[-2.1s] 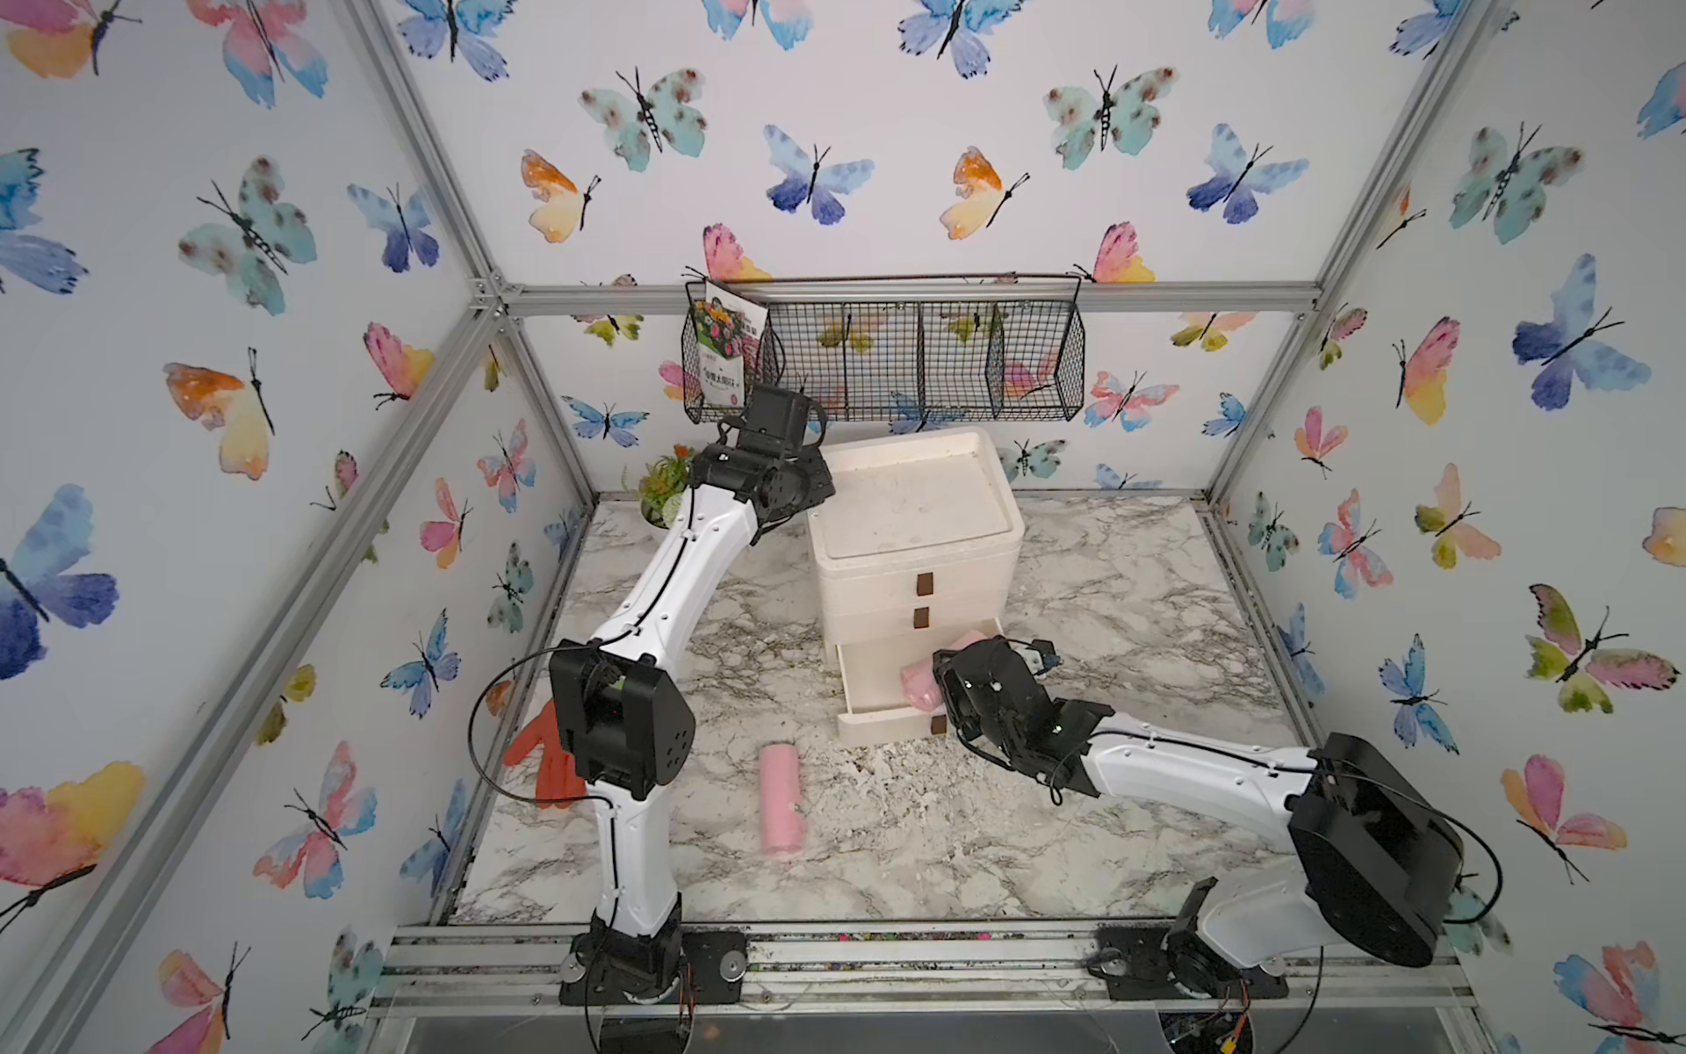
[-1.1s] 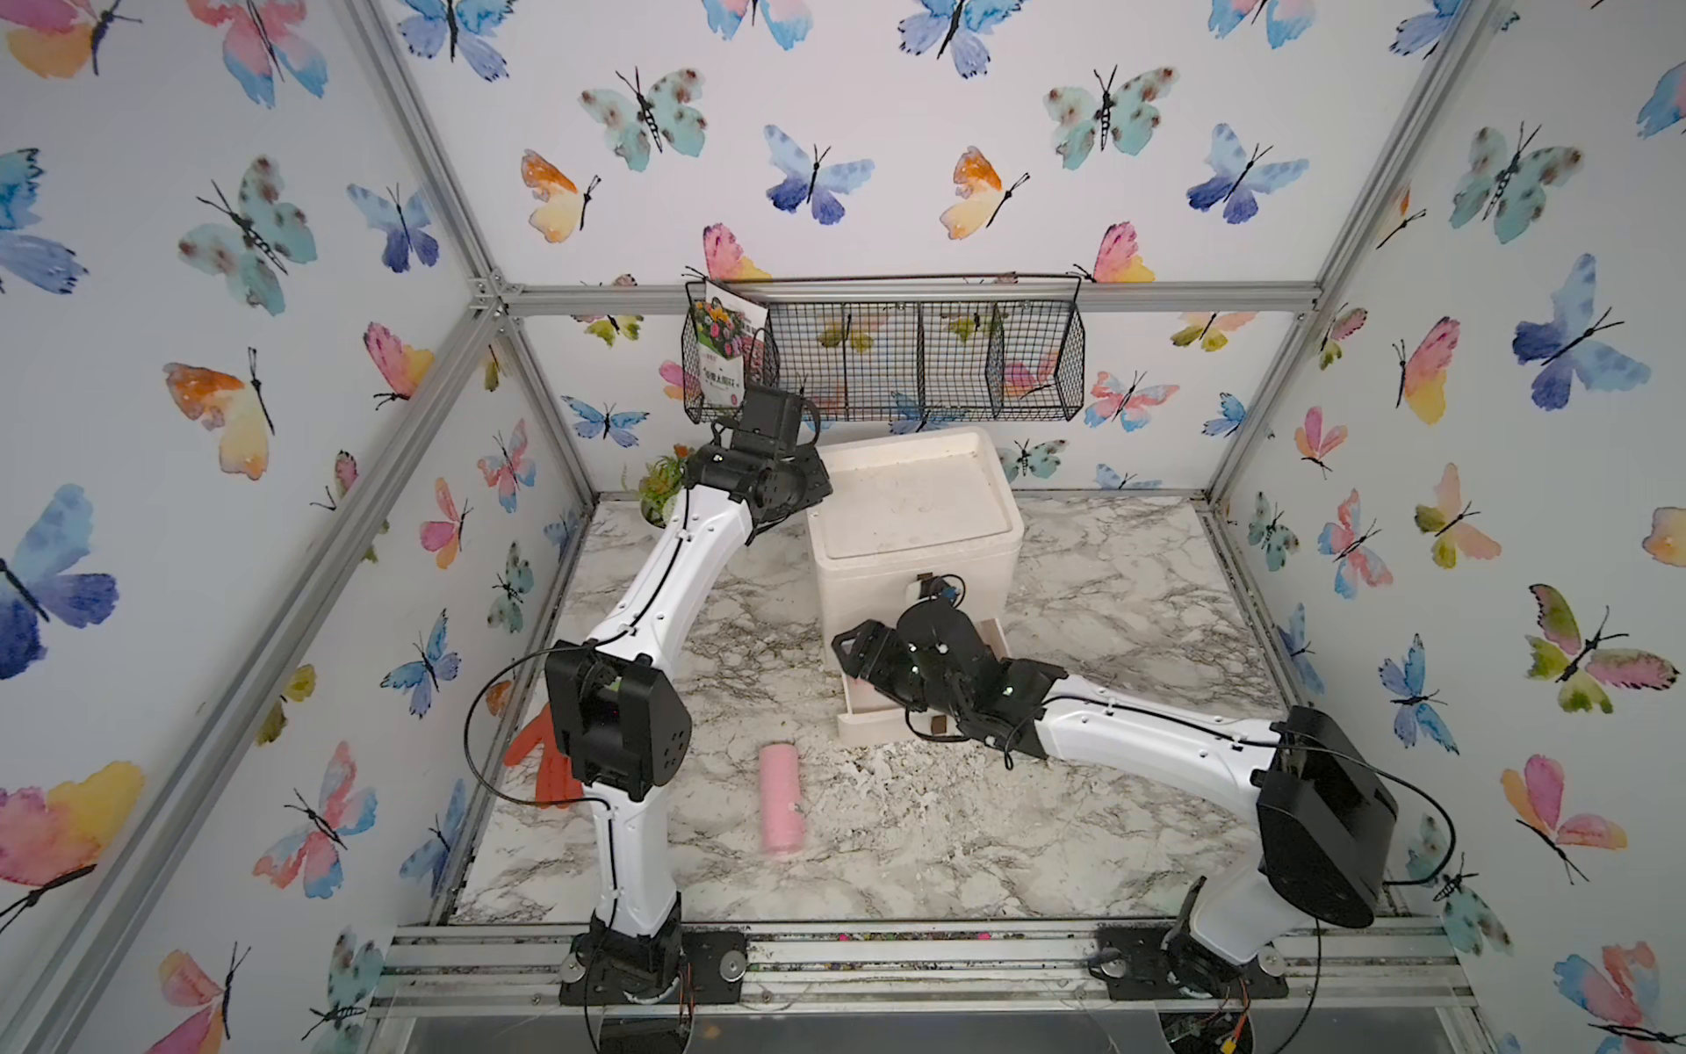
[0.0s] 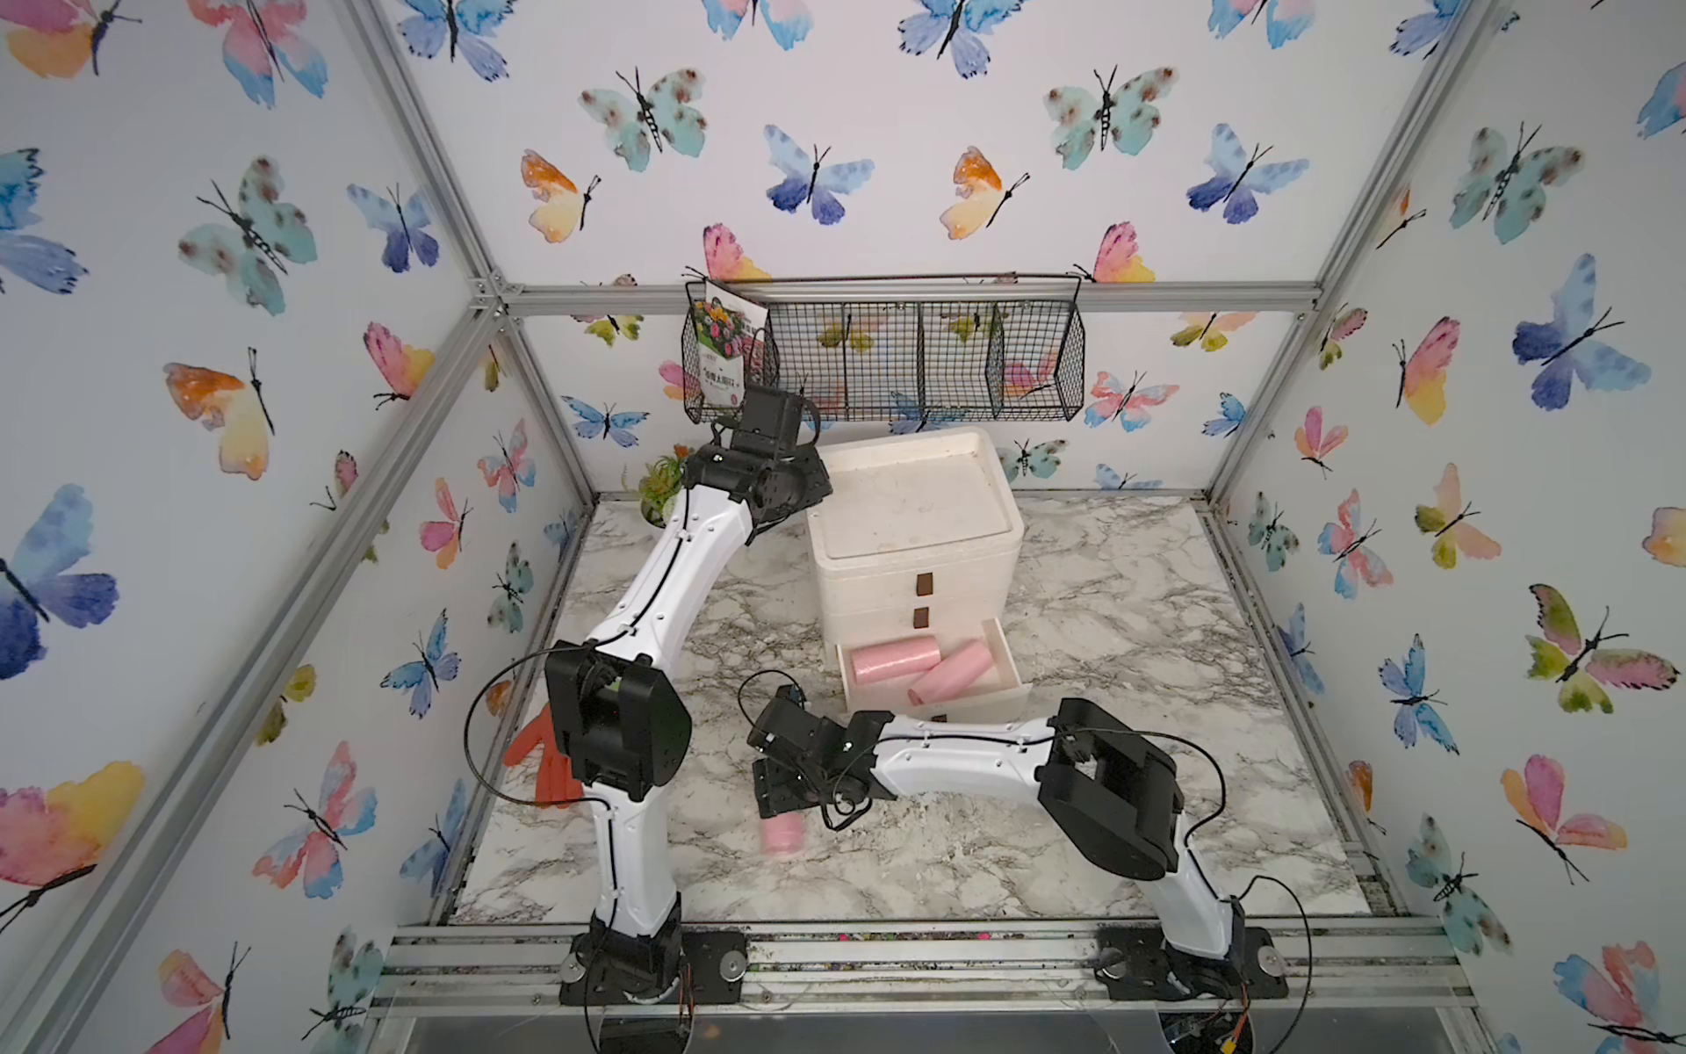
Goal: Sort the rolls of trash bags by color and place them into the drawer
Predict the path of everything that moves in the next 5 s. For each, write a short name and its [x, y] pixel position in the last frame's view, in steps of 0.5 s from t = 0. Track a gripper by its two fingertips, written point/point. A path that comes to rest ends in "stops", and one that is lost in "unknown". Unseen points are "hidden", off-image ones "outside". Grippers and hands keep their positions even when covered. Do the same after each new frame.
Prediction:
pink trash bag roll: [780, 796] [801, 804] [877, 701] [930, 661] [896, 677] [893, 682] [893, 682] [893, 682] [888, 659] [880, 640] hidden
pink trash bag roll: [951, 675] [951, 675] hidden [951, 675] [951, 675] [951, 675] [951, 675] [951, 675] [941, 648] [930, 632] hidden
white drawer with brown handle: [927, 680] [927, 680] [927, 680] [927, 680] [927, 680] [927, 680] [927, 680] [927, 680] [919, 658] [910, 636] [904, 627]
right gripper: [759, 798]/[798, 796] [780, 801]/[819, 796] [859, 690]/[893, 701] [927, 640]/[948, 669] [919, 635]/[940, 667] [935, 627]/[954, 661] [980, 735]/[993, 746] [951, 727]/[964, 738] [926, 702]/[939, 714] [911, 682]/[925, 693] [911, 668]/[924, 679]

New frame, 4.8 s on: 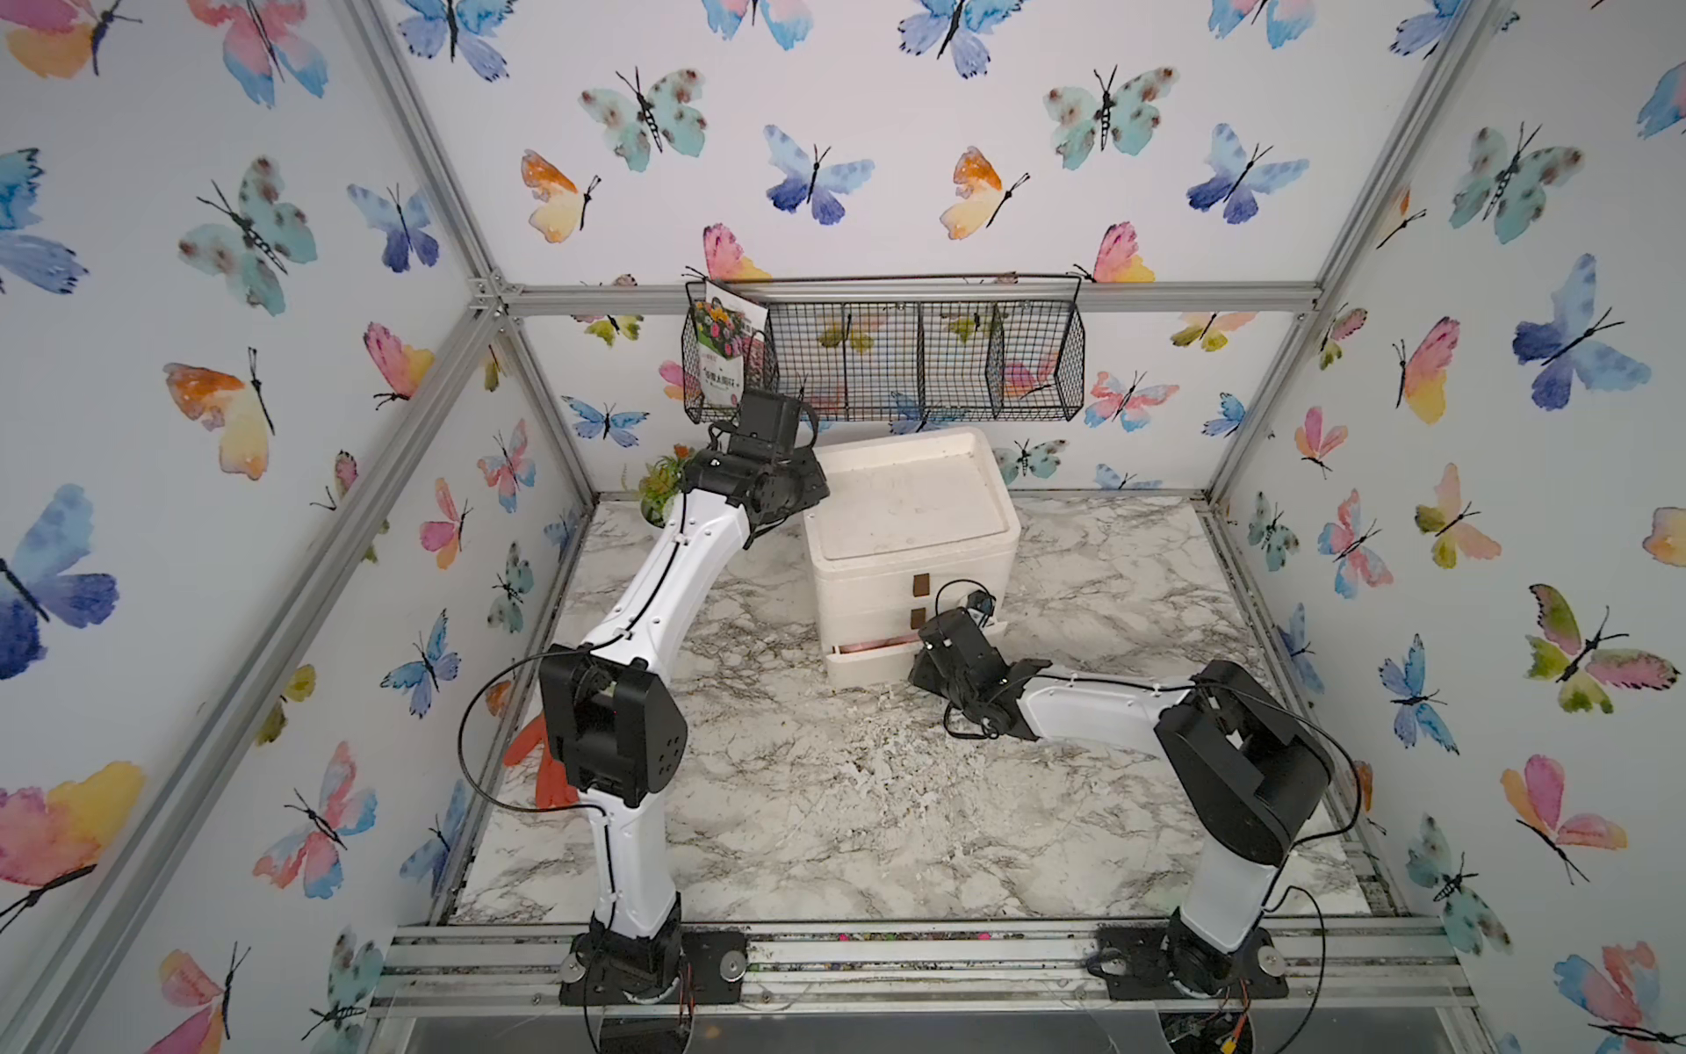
left gripper: [809, 474]/[825, 493] [798, 483]/[814, 504] [800, 473]/[817, 498] [801, 430]/[827, 469] [716, 443]/[746, 488] [649, 518]/[696, 536] [638, 592]/[699, 591] [656, 606]/[719, 603] [659, 601]/[722, 598] [655, 625]/[720, 623] [651, 638]/[717, 635]
right gripper: [911, 675]/[925, 685] [911, 657]/[922, 670] [919, 637]/[925, 662] [930, 619]/[938, 661] [988, 604]/[994, 659] [1035, 597]/[1108, 618] [1083, 613]/[1195, 614] [1099, 638]/[1193, 648] stops

